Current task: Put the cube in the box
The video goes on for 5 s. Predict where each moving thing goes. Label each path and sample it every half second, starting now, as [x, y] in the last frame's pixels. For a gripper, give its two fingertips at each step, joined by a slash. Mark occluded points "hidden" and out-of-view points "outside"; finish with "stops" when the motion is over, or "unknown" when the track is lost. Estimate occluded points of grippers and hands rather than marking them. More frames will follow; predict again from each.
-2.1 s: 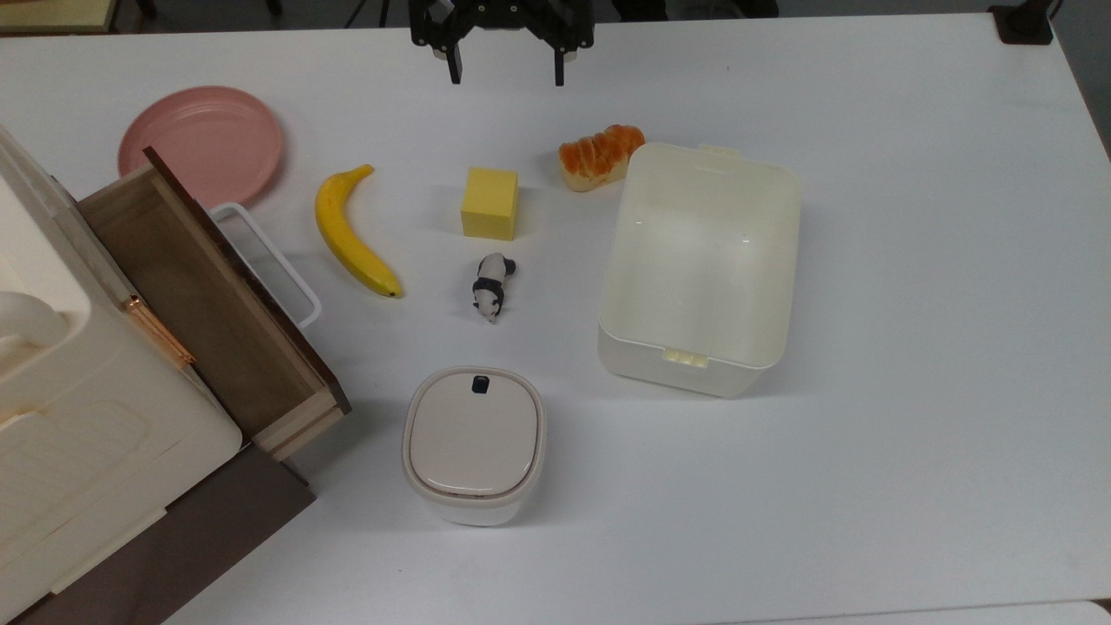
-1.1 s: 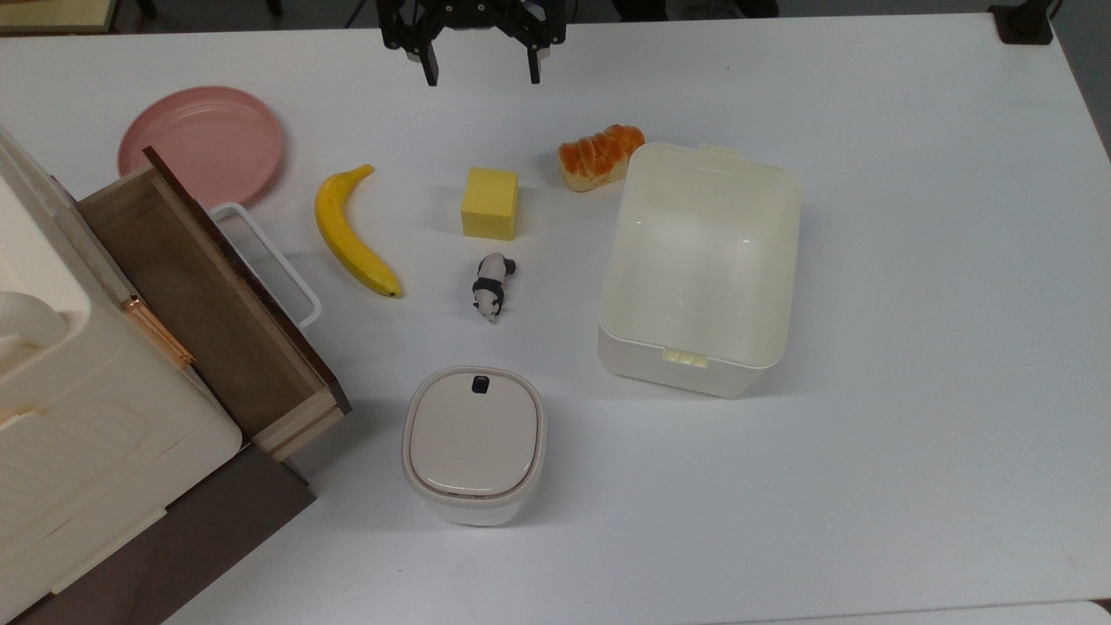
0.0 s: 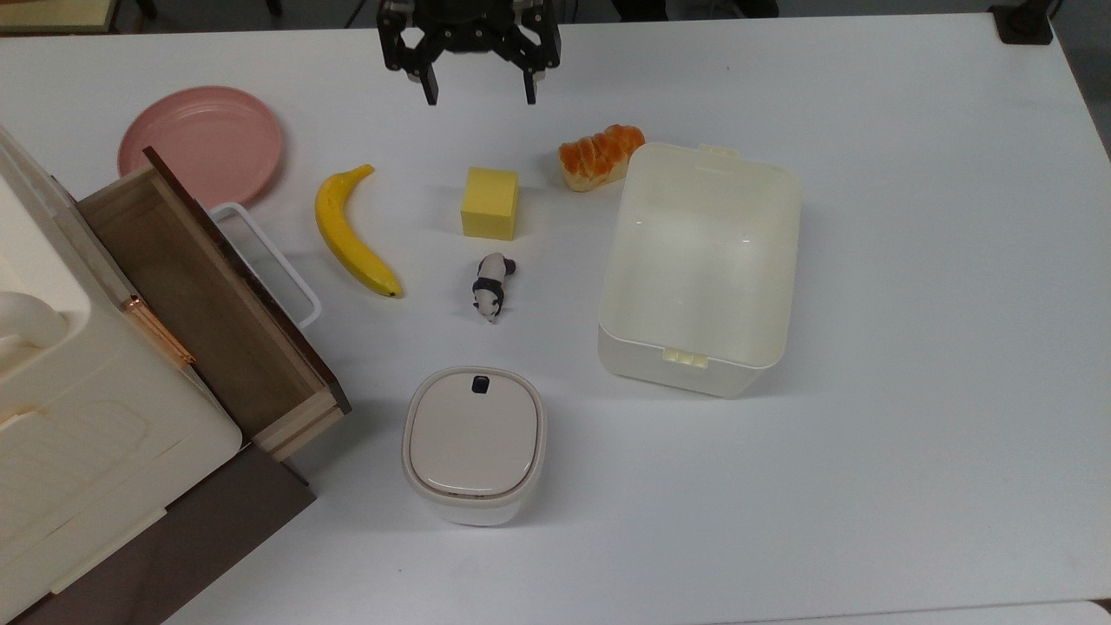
yellow cube: [490, 203] [490, 203] [490, 203] [490, 203] [489, 203] [487, 206] [481, 202] [474, 180] [521, 172] [622, 163] [677, 199]
gripper: [436, 98]/[526, 97] [420, 130]/[503, 133] [420, 160]/[498, 163] [437, 193]/[511, 195] [450, 205]/[521, 208] [465, 212]/[509, 213] [458, 207]/[502, 209] [445, 180]/[493, 184] [495, 176]/[546, 178] [596, 166]/[649, 163] [646, 177]/[714, 168]

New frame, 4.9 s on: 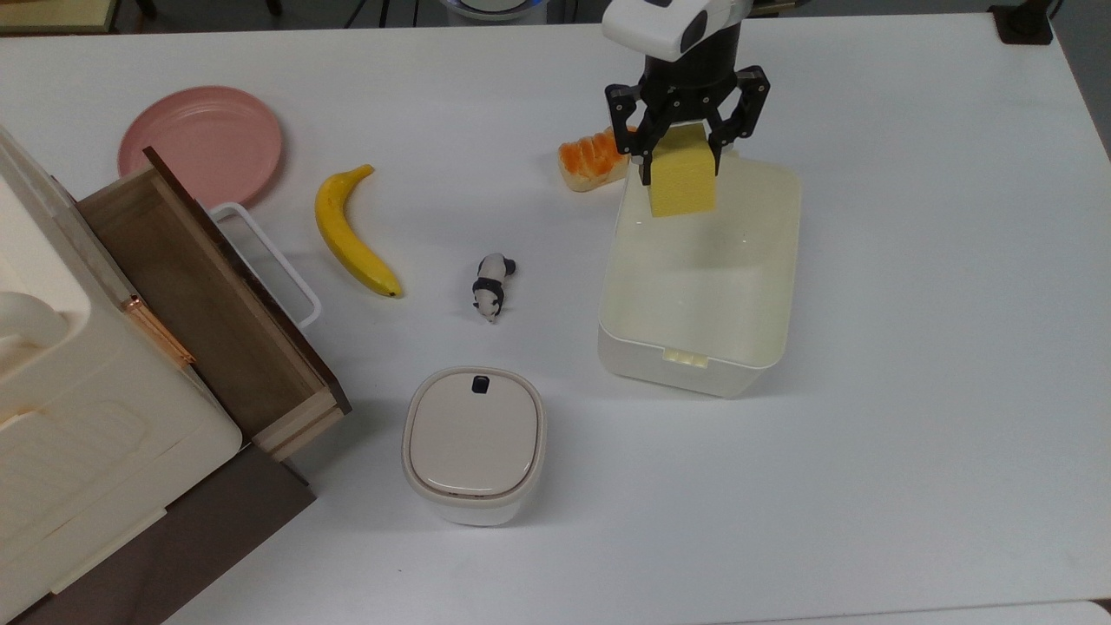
yellow cube: [682, 170] [656, 316] [647, 323] stops
gripper: [649, 178]/[706, 170] [638, 173]/[726, 161] [598, 129]/[687, 128] [514, 65]/[605, 76] [436, 54]/[527, 75] [415, 57]/[505, 80] stops

